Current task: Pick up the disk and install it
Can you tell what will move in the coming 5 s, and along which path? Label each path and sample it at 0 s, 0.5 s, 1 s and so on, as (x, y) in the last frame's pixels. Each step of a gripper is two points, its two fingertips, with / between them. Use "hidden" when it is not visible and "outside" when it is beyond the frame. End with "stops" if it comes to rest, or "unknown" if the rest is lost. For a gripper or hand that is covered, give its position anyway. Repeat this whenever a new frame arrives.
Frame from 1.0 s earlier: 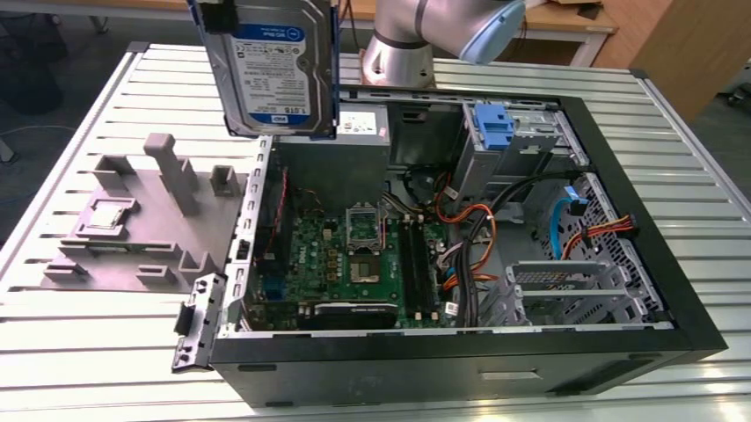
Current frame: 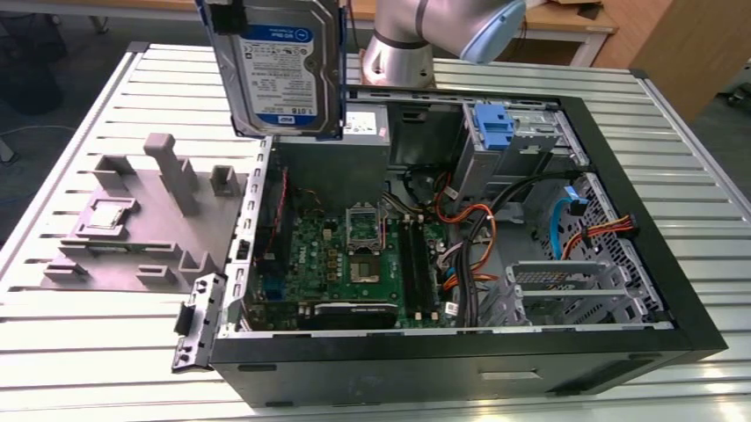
hard drive in blue caddy: (278, 62) (282, 63) (285, 64) (287, 64) (291, 65) (294, 66) (298, 67) (303, 68) (308, 68) (314, 69) (318, 70)
gripper: (241, 16)/(234, 32) (245, 16)/(239, 33) (249, 17)/(243, 33) (251, 18)/(245, 34) (253, 19)/(246, 36) (257, 20)/(251, 37) (262, 21)/(256, 38) (266, 22)/(261, 39) (271, 23)/(266, 40) (276, 24)/(271, 41) (281, 25)/(276, 42)

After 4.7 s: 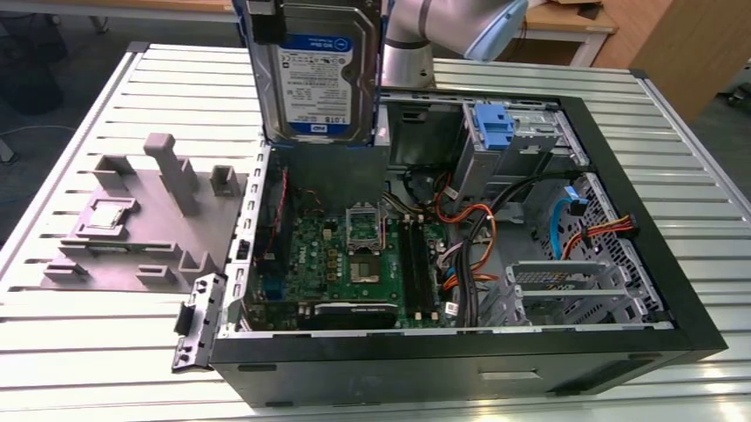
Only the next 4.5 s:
hard drive in blue caddy: (316, 69) (320, 70) (325, 71) (329, 71) (333, 72) (338, 73) (346, 73) (364, 74) (369, 74) (371, 74)
gripper: (278, 24)/(273, 41) (283, 25)/(278, 42) (287, 26)/(283, 43) (292, 27)/(288, 44) (297, 28)/(293, 45) (301, 28)/(297, 46) (306, 29)/(303, 46) (328, 31)/(326, 48) stops

